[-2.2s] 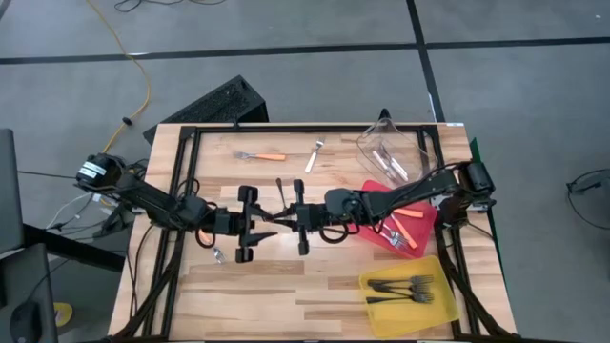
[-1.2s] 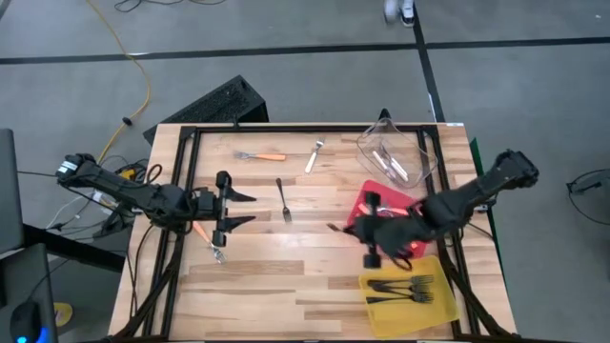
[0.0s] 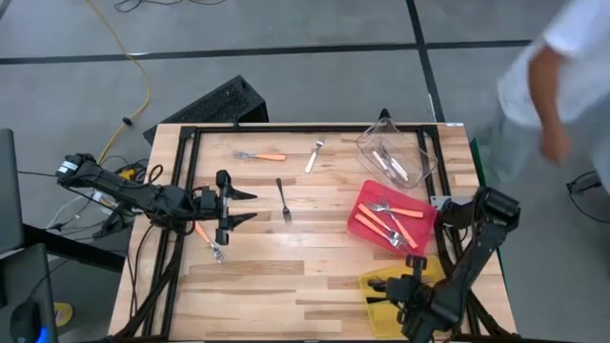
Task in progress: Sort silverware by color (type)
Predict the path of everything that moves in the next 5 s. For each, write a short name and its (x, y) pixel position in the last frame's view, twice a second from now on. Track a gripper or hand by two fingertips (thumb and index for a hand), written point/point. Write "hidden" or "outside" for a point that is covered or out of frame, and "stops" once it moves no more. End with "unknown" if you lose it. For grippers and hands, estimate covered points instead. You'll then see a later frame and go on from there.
black fork: (386, 287) (395, 285) (396, 285) stops
robot's right gripper: (400, 281)/(400, 280) (409, 282)/(409, 282) (406, 279)/(406, 279) (402, 276)/(402, 275) (402, 275)/(402, 274) (402, 275)/(402, 273) (402, 276)/(402, 271) (404, 279)/(404, 270) (407, 282)/(408, 271) (393, 271)/(395, 259) (379, 243)/(382, 231)

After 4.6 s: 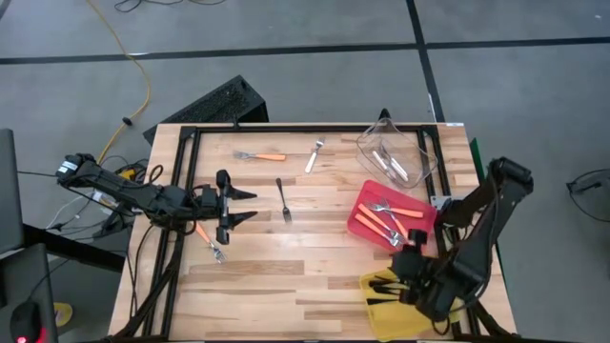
robot's left gripper: (257, 196)/(258, 211) (258, 196)/(258, 210) (252, 176)/(254, 189) (246, 180)/(249, 191) (249, 195)/(251, 206) (254, 197)/(256, 209) (258, 201)/(258, 213) (249, 221)/(247, 233) (234, 232)/(232, 244) (228, 241)/(222, 253) (226, 249)/(220, 262)
robot's right gripper: (388, 265)/(390, 254) (378, 236)/(381, 224) (379, 197)/(383, 185) (378, 180)/(383, 169) (372, 187)/(376, 176) (361, 190)/(365, 179) (357, 192)/(361, 180) (355, 197)/(358, 186) (350, 199)/(353, 188) (343, 200)/(346, 189) (343, 200)/(346, 189)

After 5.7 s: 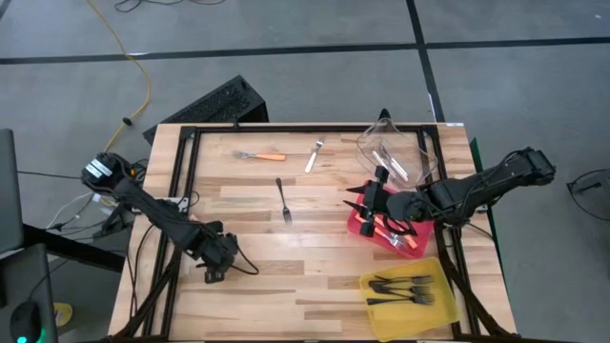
orange-handled fork: (207, 239) (207, 238) (207, 234) (208, 232) (208, 232) (208, 232) (208, 232) (207, 232) (202, 233) (205, 241) (229, 244)
robot's left gripper: (224, 251)/(224, 263) (221, 251)/(223, 261) (222, 256)/(222, 257) (247, 251)/(247, 251) (259, 248)/(259, 248) (231, 265)/(230, 270) (218, 257)/(215, 273) (215, 250)/(212, 265) (211, 254)/(210, 261) (219, 257)/(219, 257) (266, 250)/(266, 250)

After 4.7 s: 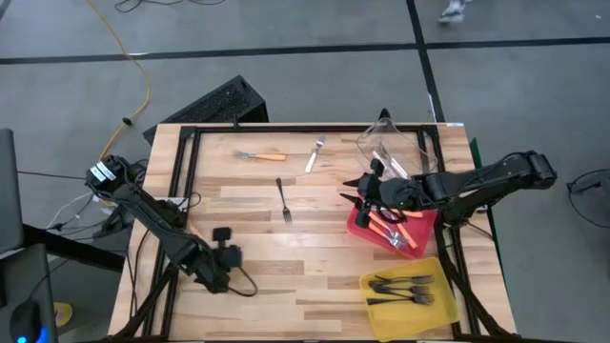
orange-handled fork: (209, 245) (243, 244) (271, 237) (275, 241) (275, 243) hidden hidden (278, 224) (277, 216) (280, 212) (287, 212)
robot's left gripper: (239, 259)/(239, 259) (273, 245)/(273, 245) (264, 211)/(264, 211) (263, 226)/(262, 227) (274, 248)/(269, 257) (281, 252)/(275, 260) (278, 257)/(278, 258) (287, 237)/(287, 237) (281, 212)/(281, 212) (283, 212)/(283, 212) (296, 211)/(296, 211)
robot's right gripper: (340, 194)/(343, 184) (332, 200)/(335, 190) (321, 201)/(323, 189) (304, 214)/(306, 199) (307, 218)/(308, 203) (309, 218)/(310, 203) (310, 219)/(311, 204) (318, 214)/(319, 199) (325, 211)/(324, 194) (309, 214)/(309, 197) (300, 219)/(299, 201)

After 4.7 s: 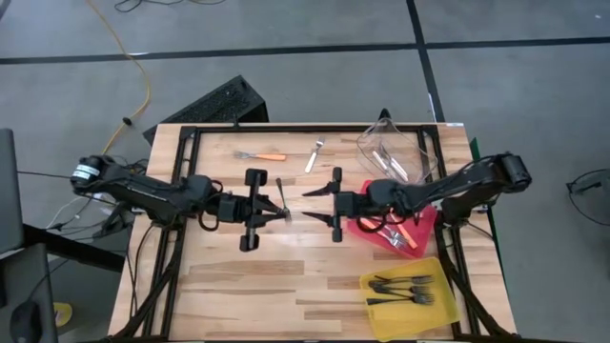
orange-handled fork: (283, 213) (289, 212) (295, 210) (299, 207) (303, 203) (335, 183) (371, 176) (386, 192) (392, 207) (395, 216) (393, 216)
human hand: outside outside outside outside outside (546, 10)/(539, 15) (581, 85)/(572, 90) outside outside outside outside
robot's left gripper: (287, 213)/(287, 213) (299, 210)/(299, 210) (303, 210)/(303, 210) (305, 210)/(305, 210) (311, 209)/(309, 216) (305, 188)/(304, 204) (293, 183)/(294, 198) stops
robot's right gripper: (302, 213)/(303, 195) (300, 218)/(299, 200) (299, 213)/(299, 196) (299, 207)/(299, 204) (301, 207)/(301, 203) (328, 178)/(330, 175) (369, 166)/(371, 165) (378, 187)/(380, 186) (396, 211)/(398, 209) (400, 221)/(402, 219) (397, 221)/(398, 219)

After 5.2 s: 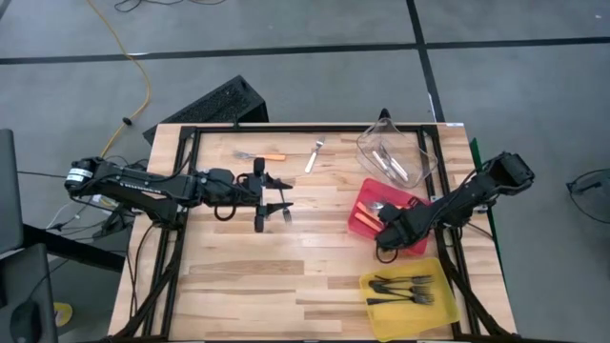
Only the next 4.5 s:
black fork: (283, 200) (283, 200) (283, 200) (283, 200) (283, 200) (283, 199) (283, 198) (282, 192) (292, 205) (290, 212)
robot's left gripper: (292, 188)/(293, 202) (289, 187)/(291, 201) (295, 212)/(292, 224) (297, 218)/(293, 229) (291, 214)/(289, 225) (292, 213)/(292, 224) (288, 213)/(288, 218) (289, 210)/(289, 211) (295, 214)/(295, 214) (290, 213)/(290, 213)
robot's right gripper: (394, 222)/(399, 216) (387, 226)/(393, 216) (379, 214)/(385, 205) (378, 216)/(385, 206) (378, 216)/(385, 206) (377, 217)/(384, 207) (377, 217)/(384, 207) (376, 217)/(383, 207) (360, 220)/(365, 209) (351, 219)/(354, 207)

